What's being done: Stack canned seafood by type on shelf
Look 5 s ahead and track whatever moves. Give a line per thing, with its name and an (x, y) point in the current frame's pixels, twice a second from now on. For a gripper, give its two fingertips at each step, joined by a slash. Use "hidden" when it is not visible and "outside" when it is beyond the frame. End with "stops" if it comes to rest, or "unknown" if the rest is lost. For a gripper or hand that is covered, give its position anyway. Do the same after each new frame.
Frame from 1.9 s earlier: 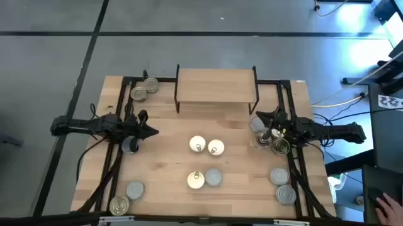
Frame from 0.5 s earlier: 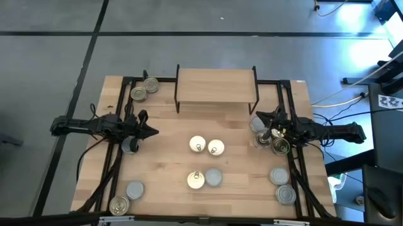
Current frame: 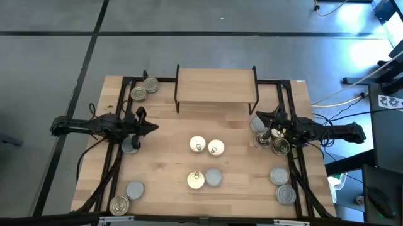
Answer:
gold pull-tab can: (197, 144) (197, 144) (197, 144) (197, 144) (197, 144) (197, 144) (197, 144) (195, 145) (192, 148) stops
robot's left gripper: (159, 126)/(159, 126) (155, 121)/(155, 121) (159, 120)/(159, 120) (175, 121)/(175, 122) (197, 131)/(197, 131) (200, 132)/(201, 136) (196, 136)/(196, 143) (192, 140)/(192, 146) (187, 145)/(188, 151) stops
robot's right gripper: (256, 113)/(256, 113) (255, 114)/(255, 114) (254, 116)/(254, 116) (254, 116)/(254, 116) (254, 116)/(254, 116) (253, 119)/(253, 119) (251, 121)/(251, 121) (241, 123)/(241, 123) (216, 131)/(216, 131) (199, 135)/(199, 131) (201, 143)/(201, 132)

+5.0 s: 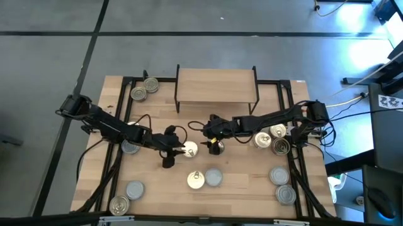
gold pull-tab can: (190, 149) (190, 149) (188, 149) (187, 149) (187, 149) (186, 149) (185, 149) (183, 149) (182, 149) stops
robot's left gripper: (186, 147)/(186, 152) (186, 147)/(186, 152) (183, 145)/(183, 150) (182, 144)/(182, 148) (182, 144)/(182, 148) (182, 144)/(182, 148) (182, 144)/(182, 147) (182, 144)/(182, 148) (179, 142)/(179, 146) (175, 145)/(175, 148) (175, 143)/(175, 147)
robot's right gripper: (201, 143)/(201, 132) (200, 151)/(200, 141) (198, 153)/(199, 142) (196, 153)/(194, 142) (196, 154)/(192, 147) (194, 153)/(189, 147) (192, 152)/(187, 147) stops

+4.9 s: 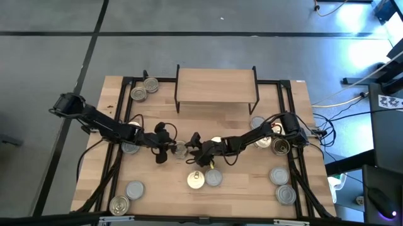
gold pull-tab can: (179, 149) (181, 149) (182, 149) (183, 149) (206, 125) hidden hidden hidden hidden (244, 75) (244, 75)
robot's left gripper: (175, 143)/(175, 147) (174, 143)/(175, 146) (174, 142)/(175, 146) (174, 142)/(174, 146) (175, 137)/(176, 141) (175, 127)/(176, 131) (175, 127)/(176, 130) (175, 126)/(176, 130) (175, 126)/(176, 130) (175, 127)/(176, 130) (179, 132)/(180, 136)
robot's right gripper: (190, 154)/(185, 147) (189, 153)/(185, 146) (183, 151)/(179, 145) (186, 151)/(183, 146) (207, 128)/(206, 122) (236, 84)/(237, 77) (243, 75)/(245, 69) (244, 76)/(246, 69) (245, 83)/(249, 69) (232, 108)/(236, 92) (224, 143)/(225, 127)

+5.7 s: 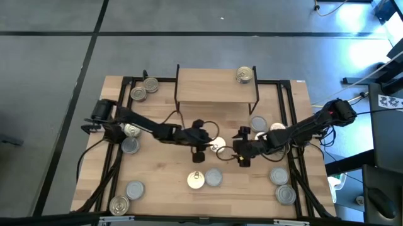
robot's left gripper: (213, 140)/(213, 145) (215, 141)/(214, 145) (216, 143)/(215, 147) (213, 140)/(213, 143) (213, 139)/(213, 142) (213, 138)/(213, 142) (213, 138)/(213, 141) (212, 137)/(211, 140) (206, 136)/(206, 139) (206, 139)/(206, 143) (200, 141)/(199, 144)
robot's right gripper: (232, 155)/(232, 139) (232, 156)/(232, 140) (230, 158)/(230, 142) (223, 156)/(220, 142) (223, 150)/(218, 139) (222, 144)/(218, 133) (220, 141)/(218, 136) (220, 144)/(218, 139) stops

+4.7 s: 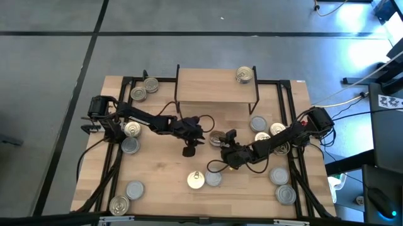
gold pull-tab can: (217, 139) (217, 139) (217, 137) (217, 135) (217, 129) (234, 99) (245, 78) (247, 69) stops
robot's left gripper: (204, 140)/(204, 143) (198, 141)/(198, 145) (197, 142)/(197, 145) (195, 141)/(195, 145) (190, 140)/(190, 144) stops
robot's right gripper: (220, 146)/(220, 140) (220, 146)/(220, 140) (220, 145)/(220, 139) (218, 142)/(218, 136) (219, 136)/(219, 130) (235, 108)/(238, 101) (245, 84)/(247, 77) (246, 77)/(249, 69) (245, 77)/(248, 70) (246, 79)/(251, 66) (233, 98)/(237, 86)

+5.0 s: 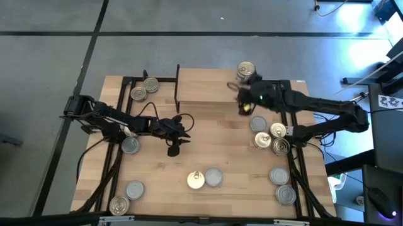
grey-lidded can: (213, 177) (213, 177) (213, 177) (214, 175) (214, 171) (214, 167) (215, 163) (215, 157) (214, 155) stops
robot's left gripper: (190, 138)/(190, 141) (193, 137)/(193, 141) (202, 150)/(201, 157) (212, 161)/(211, 172) (211, 168)/(210, 177) (213, 161)/(213, 167) (215, 147)/(215, 152) (214, 154)/(214, 159) (212, 151)/(212, 156) (209, 149)/(209, 154) (208, 148)/(208, 153)
robot's right gripper: (233, 98)/(237, 86) (225, 149)/(223, 137) (232, 167)/(229, 155) (235, 179)/(234, 167) (232, 184)/(230, 172) (231, 183)/(229, 171) (229, 172)/(228, 161) (226, 171)/(226, 159) (225, 170)/(224, 158) (222, 169)/(221, 158) (220, 164)/(219, 153)

